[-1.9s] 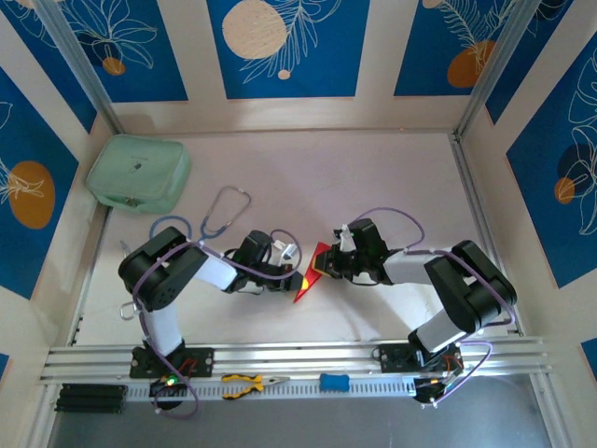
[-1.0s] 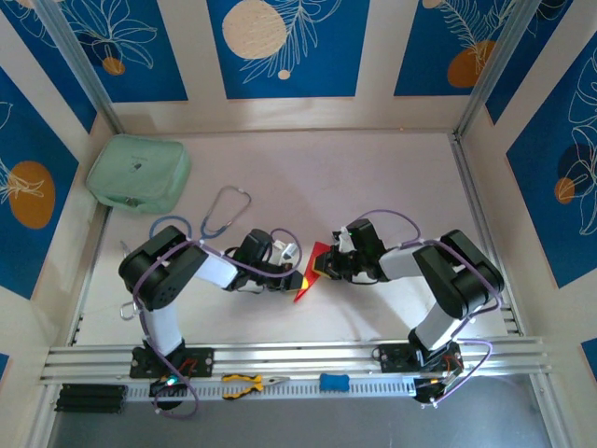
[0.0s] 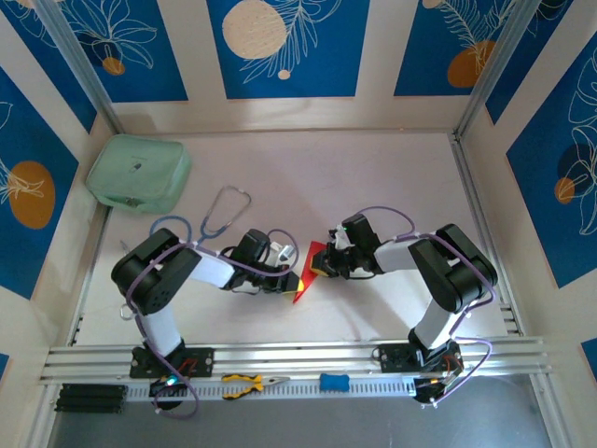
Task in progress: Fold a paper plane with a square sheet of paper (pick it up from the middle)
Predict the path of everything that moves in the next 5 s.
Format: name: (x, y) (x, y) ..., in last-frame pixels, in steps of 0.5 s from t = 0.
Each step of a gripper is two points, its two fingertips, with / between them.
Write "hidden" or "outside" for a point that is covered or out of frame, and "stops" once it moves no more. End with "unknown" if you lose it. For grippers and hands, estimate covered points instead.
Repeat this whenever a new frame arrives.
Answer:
robot's left gripper: (301, 289)/(301, 289) (300, 292)/(300, 292) (296, 296)/(297, 296) (296, 297)/(296, 297) (294, 298)/(296, 298) (293, 298)/(293, 298) (290, 300)/(290, 300) (281, 296)/(281, 296) (311, 281)/(312, 281) (304, 290)/(305, 290) (290, 301)/(290, 301)

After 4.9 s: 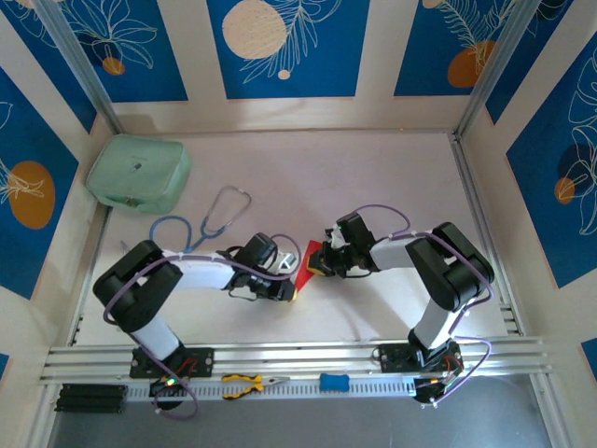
robot's left gripper: (293, 298)/(294, 298) (283, 299)/(284, 299) (305, 278)/(306, 278) (306, 281)/(306, 281) (308, 284)/(309, 284) stops
robot's right gripper: (309, 267)/(311, 268) (309, 266)/(311, 268) (309, 267)/(310, 268) (309, 266)/(311, 267) (324, 250)/(327, 251) (314, 273)/(316, 274) (325, 265)/(327, 266) (339, 256)/(341, 258) (347, 242)/(349, 243) (332, 259)/(333, 260) (334, 258)/(336, 259)

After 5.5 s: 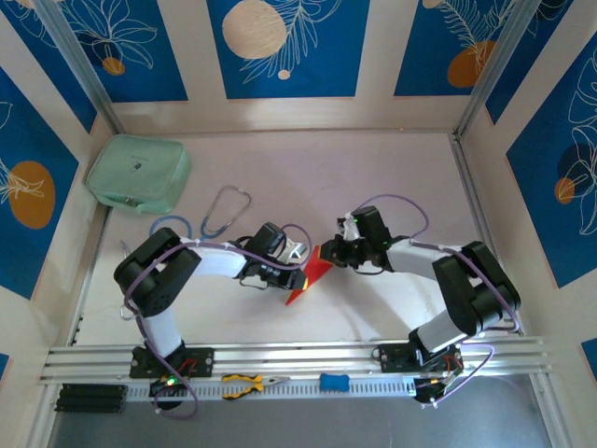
robot's left gripper: (305, 287)/(305, 287) (305, 287)/(305, 287) (305, 283)/(306, 283) (321, 280)/(322, 280) (313, 285)/(314, 285) (301, 296)/(302, 296) (293, 301)/(294, 301) (299, 291)/(299, 291) stops
robot's right gripper: (320, 255)/(322, 256) (329, 262)/(330, 262) (331, 261)/(332, 262) (331, 262)/(332, 262) (331, 262)/(332, 262) (331, 262)/(332, 262) (331, 262)/(332, 262) (331, 261)/(332, 262) (314, 263)/(316, 263) (321, 265)/(322, 265) (344, 247)/(346, 249)

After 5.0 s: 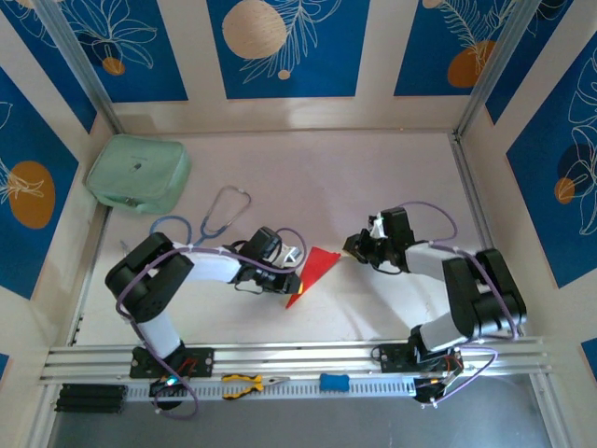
red paper plane: (313, 271) (312, 272) (310, 273) (309, 273) (309, 274) (305, 270) (290, 255) (283, 261) stops
robot's left gripper: (300, 291)/(300, 291) (287, 274)/(293, 274) (290, 281)/(296, 280) (293, 282)/(298, 282) (299, 283)/(304, 283) (303, 284)/(304, 284) (282, 267)/(283, 268) (274, 272)/(276, 272) stops
robot's right gripper: (344, 248)/(346, 250) (327, 272)/(334, 276) (322, 276)/(326, 279) (320, 278)/(323, 280) (317, 277)/(319, 279) (316, 276)/(319, 278) (319, 268)/(323, 270) (318, 269)/(322, 271) (319, 271)/(323, 273) (296, 260)/(304, 265) (289, 265)/(293, 267)

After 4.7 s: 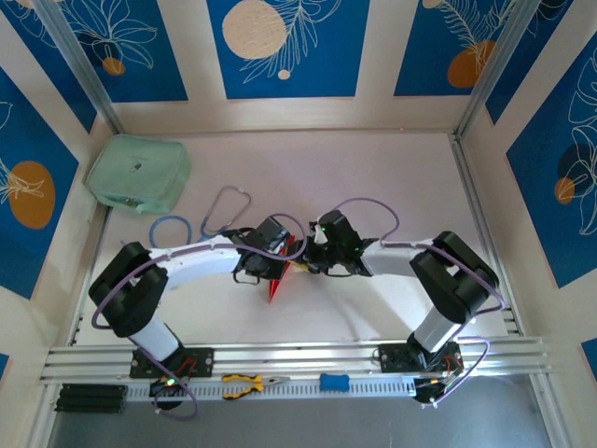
robot's left gripper: (276, 272)/(277, 272) (276, 272)/(277, 273) (276, 274)/(280, 275) (276, 277)/(281, 278) (277, 275)/(279, 275) (278, 267)/(280, 268) (277, 267)/(282, 268) (276, 266)/(287, 267) (277, 267)/(290, 266) (275, 266)/(288, 266) (274, 258)/(289, 257)
robot's right gripper: (286, 257)/(294, 262) (291, 265)/(293, 267) (291, 267)/(293, 269) (291, 267)/(294, 268) (295, 268)/(301, 271) (323, 264)/(330, 269) (327, 268)/(334, 273) (328, 269)/(335, 274) (329, 270)/(336, 276) (334, 267)/(341, 273) (345, 267)/(354, 275)

